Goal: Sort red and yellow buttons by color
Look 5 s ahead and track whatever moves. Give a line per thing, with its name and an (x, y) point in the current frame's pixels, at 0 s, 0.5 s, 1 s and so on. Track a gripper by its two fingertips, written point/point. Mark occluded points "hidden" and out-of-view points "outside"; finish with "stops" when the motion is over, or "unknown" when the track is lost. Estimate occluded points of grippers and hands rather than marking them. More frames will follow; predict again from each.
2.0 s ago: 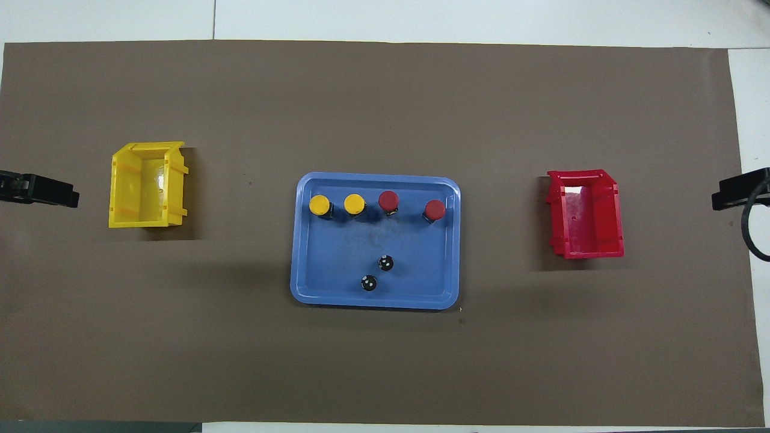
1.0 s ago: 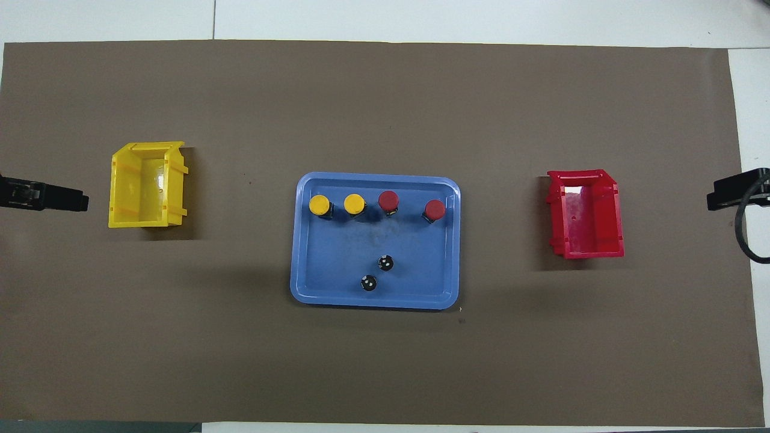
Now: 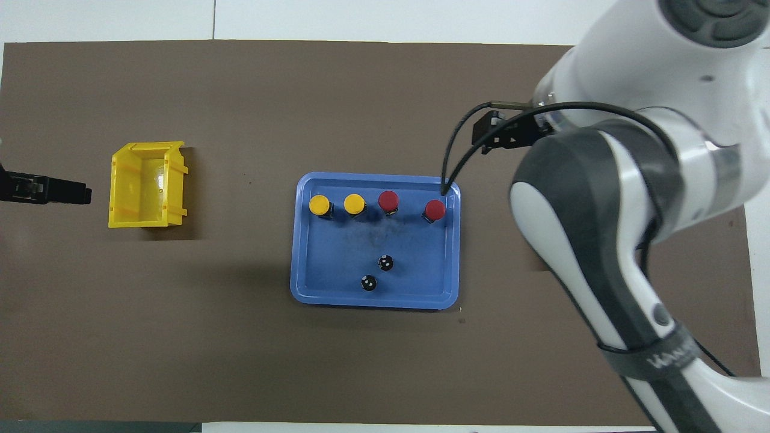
yellow push button: (320, 206) (320, 206) (320, 206) (320, 206) (320, 206) (320, 206) (320, 206) (320, 206) hidden (310, 196) (240, 186)
red push button: (434, 210) (434, 210) (434, 210) (434, 210) (464, 204) (568, 181) hidden hidden (586, 233) stops
robot's left gripper: (80, 194)/(17, 191) (74, 194)/(11, 191) (75, 195)/(12, 192) (83, 203)/(21, 200) (78, 202)/(16, 199) (210, 181)/(157, 184) (307, 188)/(267, 191) (329, 193)/(292, 196) (335, 204)/(301, 206) (327, 200)/(307, 203) (242, 175)/(219, 180)
robot's right gripper: (532, 153)/(474, 146) (464, 181)/(418, 177) (454, 197)/(417, 195) (450, 206)/(420, 204) (452, 193)/(432, 192) (613, 172)/(590, 173) (611, 205)/(591, 207) (599, 225)/(580, 228) (607, 223)/(579, 227) (638, 187)/(599, 193) (603, 171)/(556, 175)

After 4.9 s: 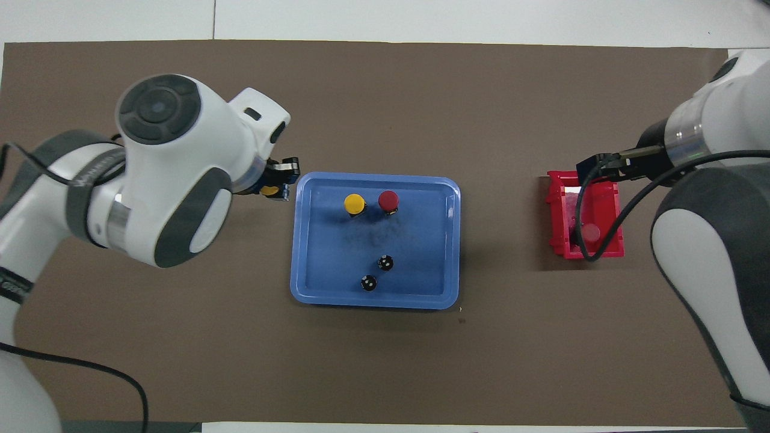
yellow push button: (273, 189) (136, 178) (122, 186) (136, 196) (142, 198) stops
red push button: (389, 202) (389, 202) (389, 202) hidden hidden hidden (580, 179) (581, 186) (581, 196) (582, 206) (582, 206)
robot's left gripper: (282, 183)/(260, 187) (127, 169)/(103, 172) (119, 180)/(97, 182) (134, 191)/(113, 193) (144, 197)/(124, 199) (145, 196)/(124, 199) (135, 187)/(104, 190) (148, 168)/(93, 175) (329, 189)/(281, 195) (370, 197)/(326, 202) (366, 199)/(341, 204)
robot's right gripper: (632, 173)/(585, 178) (462, 167)/(418, 166) (415, 186)/(377, 185) (409, 199)/(376, 200) (406, 200)/(377, 200) (402, 197)/(382, 197) (534, 159)/(510, 160) (623, 180)/(601, 184) (603, 195)/(583, 199) (603, 201)/(583, 204) (613, 197)/(580, 203)

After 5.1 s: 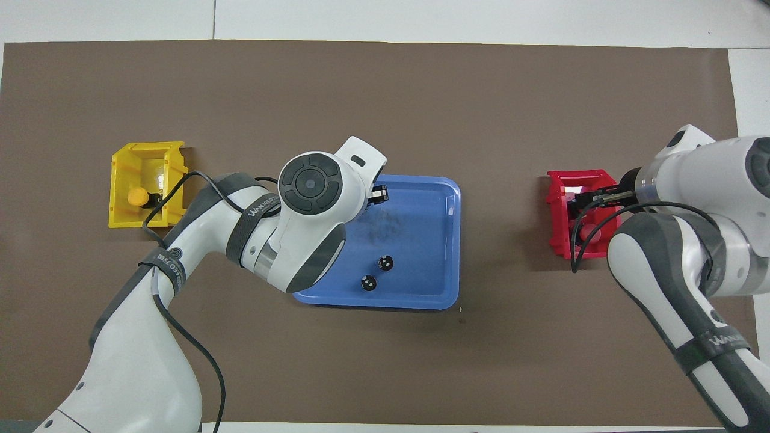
yellow push button: hidden (283, 168) (144, 149) (109, 159) (120, 160) (131, 161) (141, 162) stops
robot's left gripper: (365, 199)/(344, 203) (310, 163)/(289, 169) (131, 139)/(109, 142) (108, 151)/(88, 150) (120, 156)/(101, 152) (138, 157)/(120, 153) (151, 159)/(134, 155) (157, 160)/(140, 156) (156, 160)/(138, 156) (152, 161)/(133, 156) (153, 161)/(130, 156)
robot's right gripper: (621, 192)/(582, 199) (697, 175)/(636, 182) (761, 187)/(691, 186) outside/(728, 187) outside/(721, 187) stops

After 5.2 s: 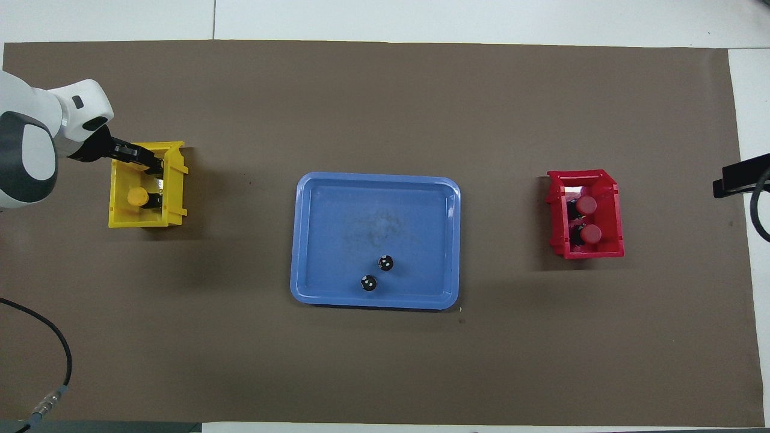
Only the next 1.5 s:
robot's left gripper: (151, 160)/(126, 154) (110, 153)/(63, 146) (35, 179)/outside outside

